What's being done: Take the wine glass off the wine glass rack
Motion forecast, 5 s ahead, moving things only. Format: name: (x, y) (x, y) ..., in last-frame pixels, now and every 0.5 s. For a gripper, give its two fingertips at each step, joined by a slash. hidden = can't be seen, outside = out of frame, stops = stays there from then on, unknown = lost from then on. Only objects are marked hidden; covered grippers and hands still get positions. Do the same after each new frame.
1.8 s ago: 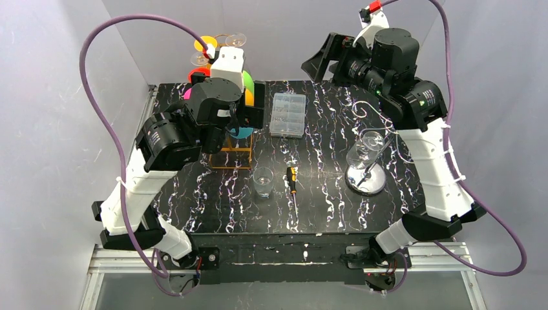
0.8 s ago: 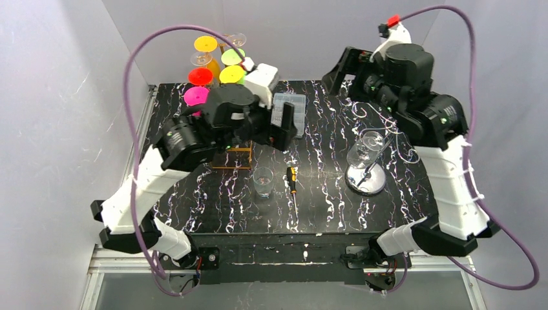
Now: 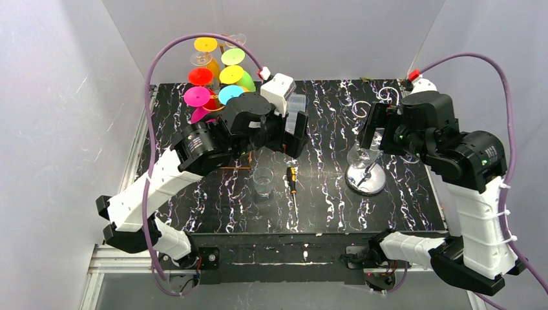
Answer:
clear wine glass: (365, 151) (365, 151) (364, 150) (363, 149) (361, 148) (358, 144) (362, 140) (366, 141) (372, 148) (375, 151) (385, 159)
robot's right gripper: (358, 136)/(391, 140) (359, 139)/(388, 143) (362, 139)/(382, 142) (362, 137)/(383, 140) (358, 136)/(379, 139) (358, 131)/(378, 134) (362, 127)/(383, 131) (367, 130)/(389, 134) (373, 135)/(395, 139) (375, 137)/(397, 142) (386, 146)/(408, 151)

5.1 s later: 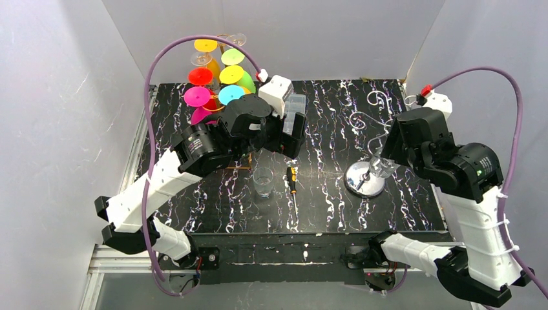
clear wine glass: (387, 161) (381, 166) (375, 170) (360, 170) (334, 152) (312, 131) (300, 116) (293, 106) (289, 107) (282, 112) (277, 120)
robot's left gripper: (276, 122)/(304, 137) (279, 123)/(307, 138) (281, 134)/(308, 147) (269, 143)/(296, 152) (262, 137)/(283, 138) (275, 138)/(285, 132) (281, 128)/(284, 122) (283, 118)/(283, 115) (282, 111)/(282, 111) (277, 112)/(277, 112) (274, 110)/(275, 110)
robot's right gripper: (386, 145)/(408, 151) (379, 152)/(401, 156) (374, 158)/(395, 161) (362, 158)/(382, 160) (333, 135)/(351, 138) (320, 110)/(336, 116) (312, 96)/(325, 104) (308, 89)/(320, 98) (309, 85)/(317, 95) (305, 88)/(312, 98) (295, 99)/(306, 111)

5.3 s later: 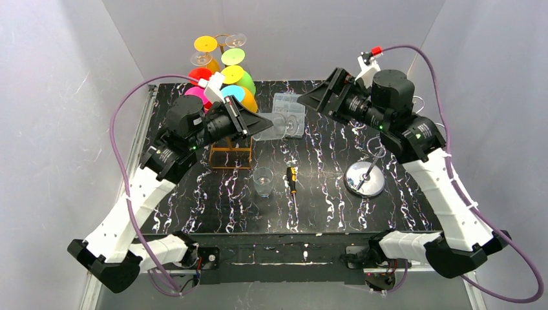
clear wine glass: (274, 126) (248, 154) (225, 182) (231, 189) (235, 190) stops
robot's left gripper: (271, 122)/(272, 122) (240, 153)/(240, 153) (231, 185)/(232, 185) (241, 191)/(241, 191) (244, 190)/(245, 191) (240, 184)/(248, 185) (234, 171)/(246, 174) (215, 141)/(239, 143) (206, 121)/(235, 118) (207, 115)/(234, 111) (207, 113)/(234, 108)
robot's right gripper: (299, 98)/(317, 108) (289, 97)/(313, 101) (283, 95)/(309, 97) (283, 96)/(310, 97) (282, 100)/(308, 101) (281, 104)/(307, 106) (271, 109)/(294, 112) (256, 97)/(273, 104) (244, 96)/(255, 103) (240, 91)/(247, 98) (239, 91)/(242, 95)

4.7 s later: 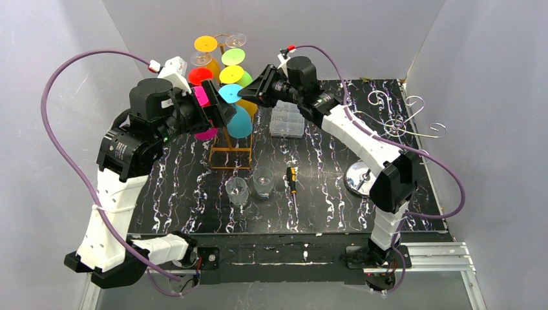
blue wine glass: (237, 112) (237, 112) (237, 109) (238, 108) (239, 106) (241, 106) (243, 105) (244, 104) (246, 105) (250, 107) (265, 84)
robot's left gripper: (207, 113)/(234, 109) (209, 115)/(235, 110) (212, 117)/(238, 112) (214, 119)/(239, 113) (215, 119)/(240, 114) (215, 118)/(240, 113) (217, 121)/(242, 116) (215, 122)/(240, 116) (214, 121)/(239, 116) (219, 121)/(243, 116) (233, 110)/(251, 108)
robot's right gripper: (239, 92)/(242, 95) (240, 91)/(241, 93) (240, 90)/(240, 91) (241, 88)/(242, 88) (244, 88)/(244, 88) (249, 89)/(249, 89) (251, 87)/(251, 88) (251, 87)/(251, 87) (251, 88)/(251, 88) (260, 91)/(261, 92) (285, 71)/(286, 72)

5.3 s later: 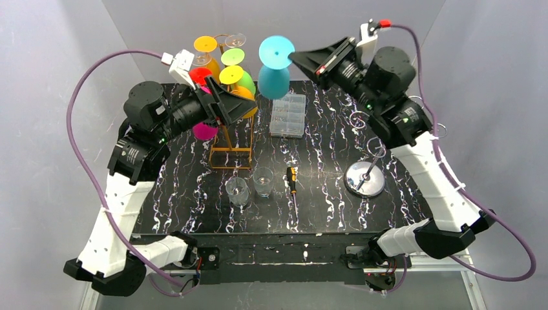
blue wine glass: (275, 69) (278, 31) (272, 27) (268, 26) (266, 26) (264, 31) (263, 45) (261, 96) (269, 128) (279, 150) (287, 148)
robot's left gripper: (238, 100)/(254, 101) (238, 51)/(246, 52) (237, 36)/(238, 37) (241, 32)/(239, 32) (248, 36)/(245, 37) (244, 38)/(244, 38) (239, 56)/(239, 56) (256, 120)/(256, 120) (272, 168)/(272, 168) (291, 149)/(291, 149) (299, 150)/(299, 150)
robot's right gripper: (292, 54)/(292, 54) (306, 7)/(306, 7) (313, 3)/(313, 3) (314, 2)/(313, 2) (315, 3)/(315, 4) (323, 4)/(313, 19) (353, 25)/(351, 46) (340, 45)/(360, 58) (337, 52)/(360, 63) (376, 51)/(400, 65) (387, 49)/(411, 64)

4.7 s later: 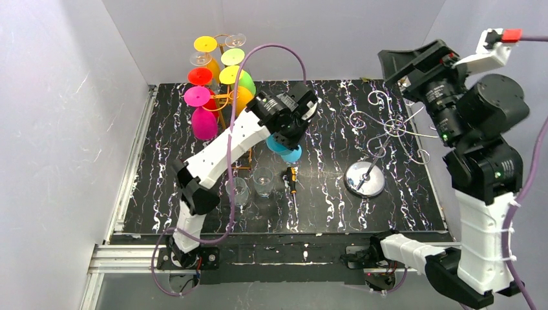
blue wine glass: (284, 146) (290, 148) (293, 149) (298, 152) (303, 153) stops
robot's left gripper: (292, 148)/(292, 148) (300, 150)/(300, 150) (301, 148)/(301, 149) (300, 147)/(305, 150) (302, 146)/(311, 151) (301, 135)/(316, 144) (249, 98)/(270, 106) (179, 106)/(199, 101) (175, 103)/(184, 95) (182, 100)/(186, 93) (186, 100)/(188, 95)
robot's right gripper: (381, 50)/(404, 64) (386, 49)/(410, 64) (386, 51)/(409, 66) (386, 51)/(410, 67) (386, 52)/(409, 67) (382, 53)/(406, 67) (338, 54)/(360, 66) (290, 75)/(311, 83) (281, 79)/(303, 86) stops

